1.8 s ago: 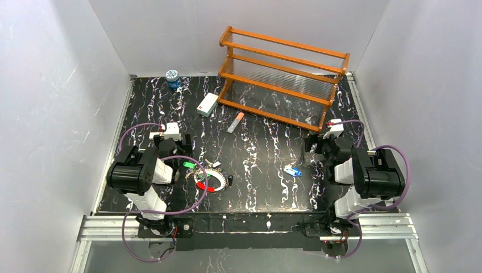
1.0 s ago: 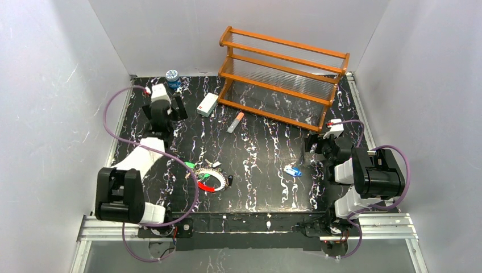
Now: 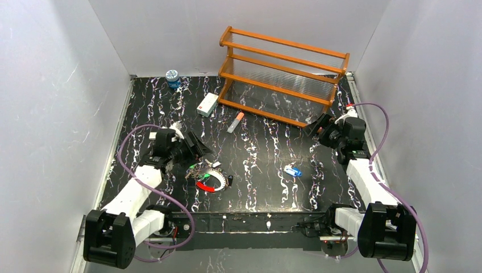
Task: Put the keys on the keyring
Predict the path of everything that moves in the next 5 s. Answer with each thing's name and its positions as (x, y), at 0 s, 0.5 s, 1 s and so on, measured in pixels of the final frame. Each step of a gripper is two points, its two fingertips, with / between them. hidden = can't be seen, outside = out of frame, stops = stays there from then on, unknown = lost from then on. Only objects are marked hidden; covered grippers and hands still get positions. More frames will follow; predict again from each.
large keyring with red grip and tagged keys: (210, 180) (211, 180) (220, 175) (231, 167) (231, 167) (229, 167) (233, 171) (232, 170) (234, 168) (237, 165) (239, 164)
robot's left gripper: (199, 160)/(211, 151) (211, 176)/(225, 169) (217, 174)/(230, 166) (241, 164)/(254, 160) (203, 161)/(221, 157) (201, 178)/(212, 173) (215, 160)/(224, 158) (206, 165)/(218, 162) (212, 172)/(221, 168) (222, 158)/(233, 155) (219, 170)/(228, 167)
robot's right gripper: (305, 127)/(319, 135) (290, 135)/(302, 142) (267, 146)/(282, 149) (268, 147)/(282, 149) (249, 153)/(263, 152) (236, 161)/(246, 158) (246, 171)/(252, 169) (245, 163)/(256, 159) (243, 167)/(250, 165) (246, 170)/(255, 167) (241, 156)/(249, 155)

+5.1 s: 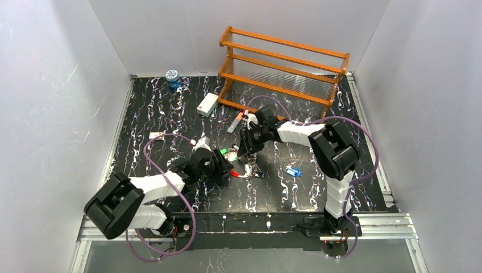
key with blue tag and white label: (291, 171) (291, 171) (291, 171) (291, 171) (291, 171) (291, 171) (288, 174) (285, 176) stops
robot's left gripper: (224, 170)/(232, 166) (222, 169)/(231, 165) (218, 163)/(227, 159) (215, 157)/(225, 154) (201, 159)/(215, 154) (203, 156)/(218, 150) (205, 158)/(220, 152) (210, 159)/(224, 153) (221, 164)/(234, 159) (224, 161)/(236, 158) (221, 166)/(233, 162)
robot's right gripper: (237, 156)/(244, 154) (237, 153)/(246, 151) (247, 162)/(253, 161) (248, 161)/(256, 160) (274, 154)/(285, 155) (288, 160)/(299, 163) (282, 168)/(292, 171) (280, 169)/(288, 172) (278, 169)/(287, 172) (270, 161)/(278, 162) (248, 168)/(255, 168)

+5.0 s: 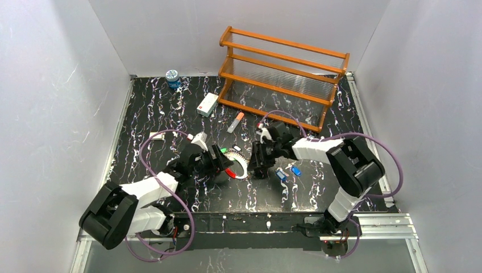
robot's left gripper: (221, 166)/(233, 162) (217, 166)/(229, 163) (220, 160)/(226, 159) (222, 147)/(227, 147) (215, 153)/(223, 153) (204, 150)/(219, 148) (206, 156)/(222, 152) (208, 161)/(225, 157) (210, 163)/(226, 159) (215, 167)/(230, 164) (216, 167)/(231, 164)
robot's right gripper: (247, 169)/(254, 169) (242, 165)/(248, 164) (248, 163)/(253, 162) (251, 163)/(257, 162) (252, 158)/(260, 154) (244, 164)/(248, 162) (239, 164)/(241, 163) (236, 170)/(238, 170) (233, 170)/(239, 168) (239, 163)/(244, 162) (238, 166)/(243, 165)

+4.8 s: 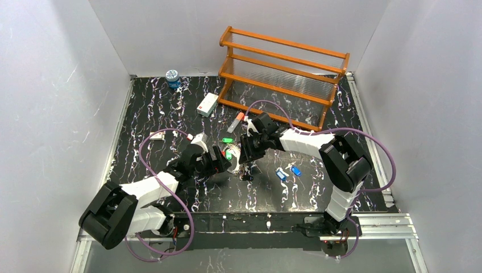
robot's left gripper: (216, 167)/(231, 163) (216, 167)/(231, 164) (217, 167)/(231, 164) (222, 165)/(233, 162) (232, 162)/(238, 161) (236, 163)/(243, 162) (235, 163)/(241, 162) (237, 164)/(241, 164) (236, 164)/(237, 164) (232, 164)/(235, 164) (228, 162)/(238, 161)
robot's right gripper: (239, 162)/(245, 161) (237, 168)/(241, 167) (239, 161)/(243, 160) (240, 160)/(244, 160) (243, 165)/(246, 164) (248, 169)/(251, 169) (252, 165)/(255, 164) stops

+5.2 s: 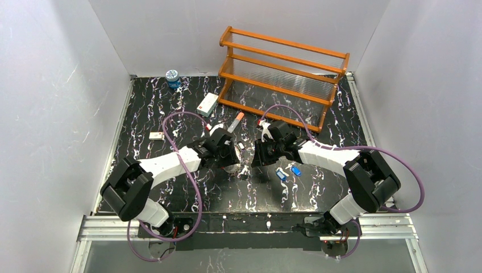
robot's left gripper: (230, 163)/(238, 161) (235, 166)/(239, 164) (237, 166)/(240, 164) (235, 167)/(240, 165) (237, 166)/(240, 165) (235, 164)/(236, 164) (229, 152)/(230, 152) (228, 148)/(229, 148) (230, 153)/(230, 154) (233, 153)/(233, 154) (234, 153)/(235, 154)
robot's right gripper: (252, 165)/(256, 164) (251, 165)/(255, 164) (251, 166)/(255, 164) (251, 166)/(255, 164) (251, 166)/(255, 164) (251, 165)/(256, 164) (247, 152)/(254, 147) (242, 155)/(246, 144) (241, 159)/(241, 146) (236, 161)/(236, 153) (232, 157)/(232, 154)

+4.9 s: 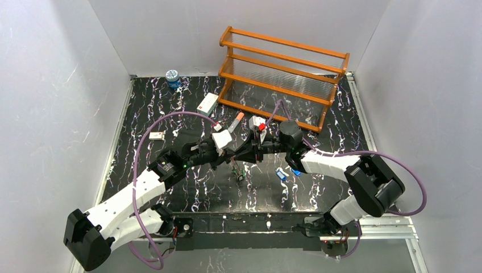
large keyring with red grip and tagged keys: (236, 165) (236, 167) (239, 171) (243, 174) (245, 176) (246, 179) (247, 179) (247, 180) (247, 180) (247, 179) (245, 175)
robot's left gripper: (234, 153)/(235, 154) (231, 149)/(235, 155) (219, 141)/(229, 150) (225, 144)/(235, 151) (234, 151)/(242, 156) (243, 165)/(247, 173) (246, 170)/(247, 175) (249, 169)/(250, 173) (251, 168)/(252, 171) (252, 169)/(252, 170) (247, 166)/(247, 167)
robot's right gripper: (233, 158)/(233, 153) (232, 158)/(232, 158) (237, 164)/(237, 164) (246, 157)/(246, 157) (253, 162)/(253, 162) (252, 166)/(252, 166) (251, 168)/(251, 168) (251, 169)/(251, 169) (251, 169)/(251, 169) (252, 170)/(252, 168) (253, 169)/(254, 151)

